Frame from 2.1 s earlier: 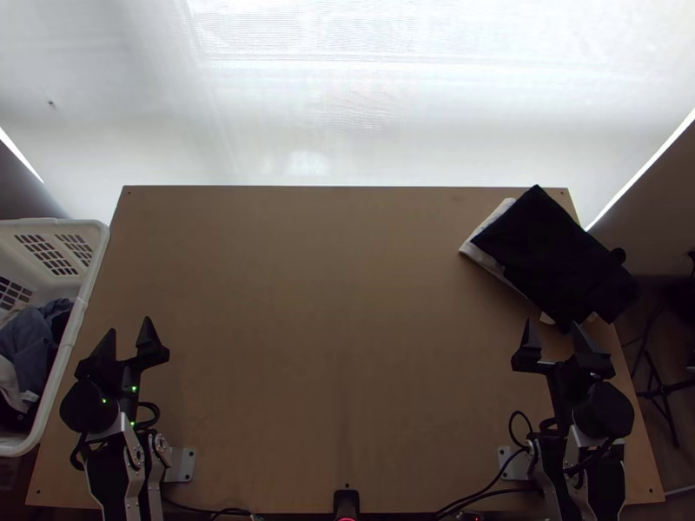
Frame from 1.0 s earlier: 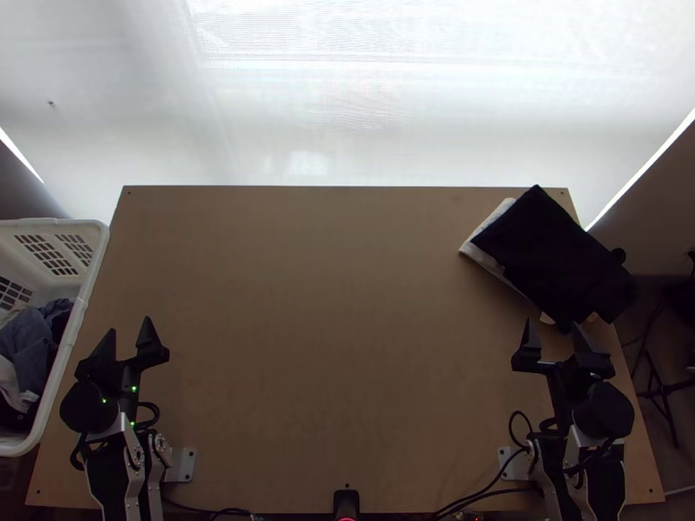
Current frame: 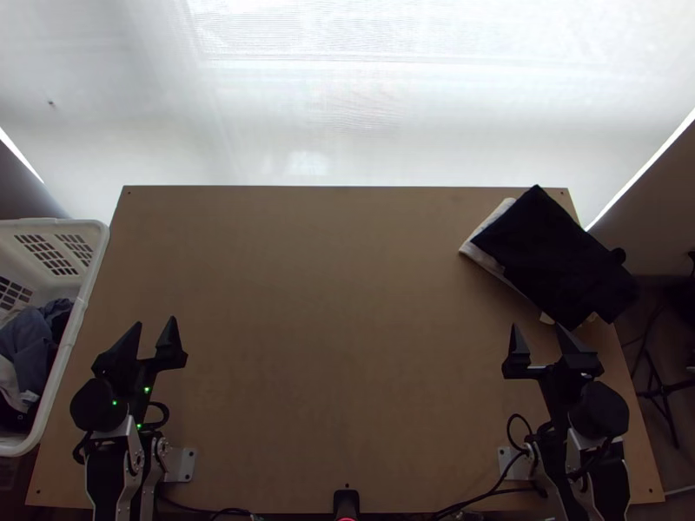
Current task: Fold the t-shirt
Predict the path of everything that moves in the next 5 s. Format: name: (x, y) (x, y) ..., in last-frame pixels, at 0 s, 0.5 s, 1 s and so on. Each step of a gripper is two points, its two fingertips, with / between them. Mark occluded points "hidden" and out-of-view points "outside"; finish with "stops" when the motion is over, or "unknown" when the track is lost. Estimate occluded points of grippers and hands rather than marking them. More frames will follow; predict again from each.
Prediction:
black t-shirt: (11, 412) hidden (11, 412) (11, 412) (11, 412) (11, 412) (11, 410) (12, 384) (64, 312) (147, 271) (222, 290)
robot's left gripper: (144, 324)/(180, 319) (65, 296)/(104, 273) outside outside outside outside outside outside outside (262, 209)/(262, 209) (411, 268)/(415, 270)
robot's right gripper: (510, 324)/(555, 323) (531, 288)/(579, 291) (509, 262)/(556, 259) (500, 270)/(547, 260) (507, 276)/(555, 267) (511, 291)/(559, 280) (511, 293)/(559, 285) (516, 287)/(563, 281) (514, 297)/(561, 292) (508, 301)/(554, 296) (509, 296)/(554, 292)

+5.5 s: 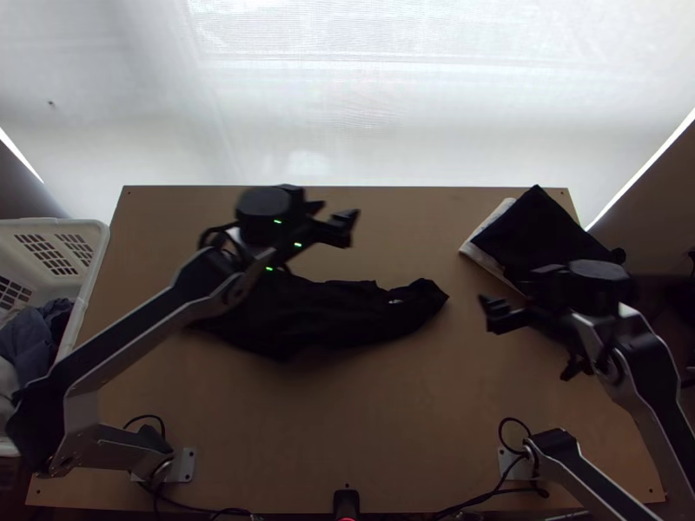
black t-shirt: (302, 310) (302, 310) (302, 310) (302, 310) (303, 310) (304, 310) (312, 303) (330, 284) (349, 266) (361, 252) (332, 252)
robot's left gripper: (322, 203)/(360, 212) (221, 205)/(258, 204) (192, 207)/(230, 201) (187, 204)/(224, 197) (189, 208)/(226, 201) (186, 207)/(223, 199) (185, 206)/(221, 198) (184, 202)/(220, 194) (192, 225)/(228, 221) (189, 235)/(225, 236) (195, 232)/(231, 228)
robot's right gripper: (472, 297)/(513, 284) (359, 343)/(373, 302) (294, 314)/(314, 280) (303, 297)/(328, 273) (315, 292)/(333, 272) (314, 291)/(329, 274) (316, 305)/(329, 291) (331, 265)/(331, 264) (407, 206)/(407, 206) (404, 185)/(404, 185) (318, 189)/(318, 189)

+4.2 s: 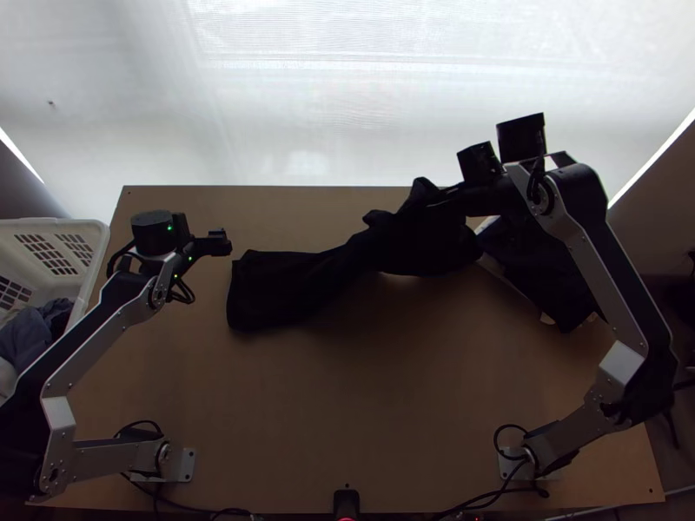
black t-shirt: (356, 258) (364, 247) (311, 255) (362, 258) (404, 261) (404, 264) (404, 264) (406, 262) (369, 203) (344, 167) (363, 264)
robot's left gripper: (189, 233)/(225, 232) (191, 234)/(228, 233) (198, 235)/(233, 231) (205, 244)/(240, 241) (269, 281)/(300, 296) (285, 293)/(313, 314) (303, 297)/(330, 315) (311, 273)/(311, 273) (220, 129)/(220, 129) (112, 98)/(112, 98) (96, 185)/(96, 185)
robot's right gripper: (421, 204)/(421, 204) (359, 186)/(359, 186) (363, 151)/(363, 151) (436, 174)/(436, 174) (435, 204)/(436, 204) (439, 209)/(439, 209) (438, 209)/(439, 209) (449, 199)/(449, 199) (485, 160)/(485, 160) (535, 118)/(535, 118) (599, 181)/(599, 181)

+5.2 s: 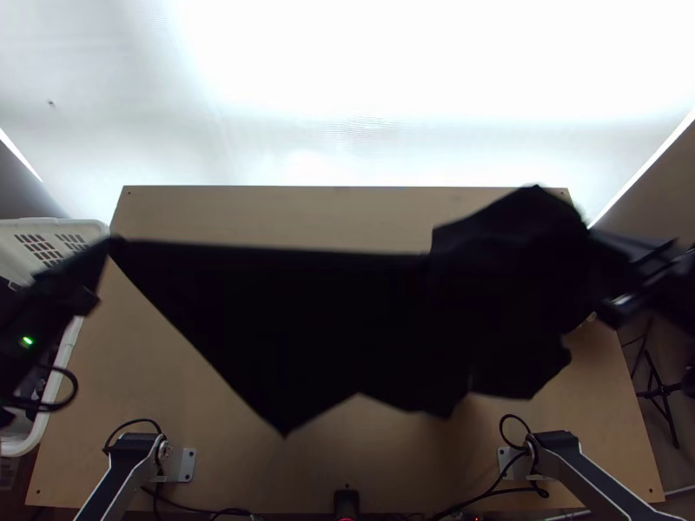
black t-shirt: (369, 315) (367, 359) (365, 357) (364, 355) (363, 353) (363, 353) (363, 353) (363, 353) (363, 353) (361, 347) (354, 305)
robot's left gripper: (119, 239)/(119, 239) (202, 295)/(202, 295) (223, 271)/(223, 271) (203, 250)/(229, 242) (218, 289)/(244, 280) (235, 320)/(263, 316) (238, 329)/(266, 325) (243, 328)/(271, 324) (255, 325)/(256, 325) (239, 302)/(239, 302) (180, 218)/(180, 218)
robot's right gripper: (570, 230)/(570, 230) (490, 272)/(490, 272) (474, 260)/(474, 260) (455, 268)/(455, 268) (447, 272)/(447, 272) (447, 274)/(447, 274) (448, 275)/(448, 275) (449, 276)/(449, 276) (452, 274)/(453, 274) (458, 263)/(458, 263) (470, 218)/(470, 218)

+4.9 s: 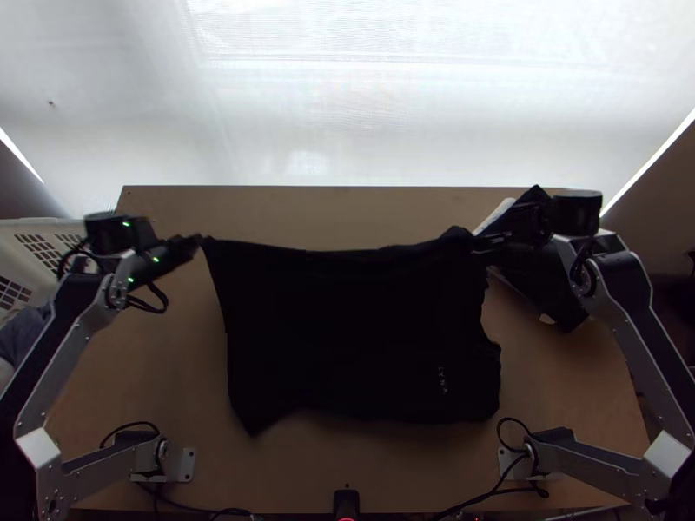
black t-shirt: (355, 330) (347, 204) (363, 138) (384, 206) (358, 340) (356, 333) (355, 326) (355, 316) (356, 307) stops
robot's left gripper: (198, 240)/(198, 240) (127, 125)/(127, 125) (135, 85)/(135, 85) (67, 156)/(67, 156) (93, 264)/(93, 264) (179, 274)/(179, 274) (196, 235)/(196, 235) (197, 214)/(197, 214) (187, 222)/(216, 209) (192, 283)/(227, 278) (182, 303)/(218, 299)
robot's right gripper: (464, 238)/(464, 238) (508, 119)/(508, 119) (523, 72)/(523, 72) (617, 167)/(617, 167) (585, 294)/(586, 294) (476, 284)/(476, 284) (447, 236)/(447, 236) (451, 206)/(451, 206) (444, 232)/(475, 229) (481, 336)/(510, 344) (480, 355)/(500, 360)

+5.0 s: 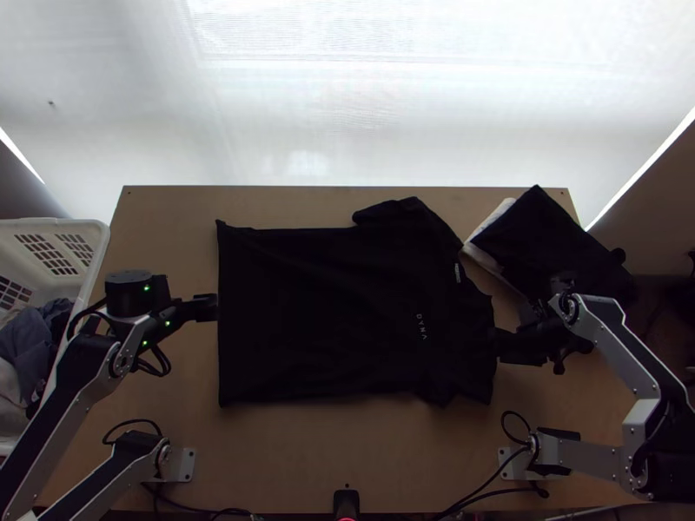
black t-shirt: (356, 307) (356, 307) (356, 307) (356, 307) (356, 302) (355, 274) (345, 233) (354, 216) (357, 289) (350, 341) (347, 345)
robot's left gripper: (182, 303)/(218, 299) (181, 318)/(217, 317) (190, 371)/(225, 376) (207, 398)/(237, 407) (228, 400)/(236, 402) (216, 324)/(216, 324) (178, 222)/(178, 222) (80, 139)/(80, 139) (0, 200)/(0, 200) (143, 274)/(143, 274) (200, 271)/(200, 271)
robot's right gripper: (480, 355)/(500, 360) (482, 353)/(486, 353) (484, 347)/(484, 347) (483, 348)/(483, 348) (484, 348)/(484, 348) (495, 307)/(495, 307) (501, 211)/(501, 211) (604, 136)/(604, 136) outside (539, 246)/(539, 246) (467, 253)/(467, 253)

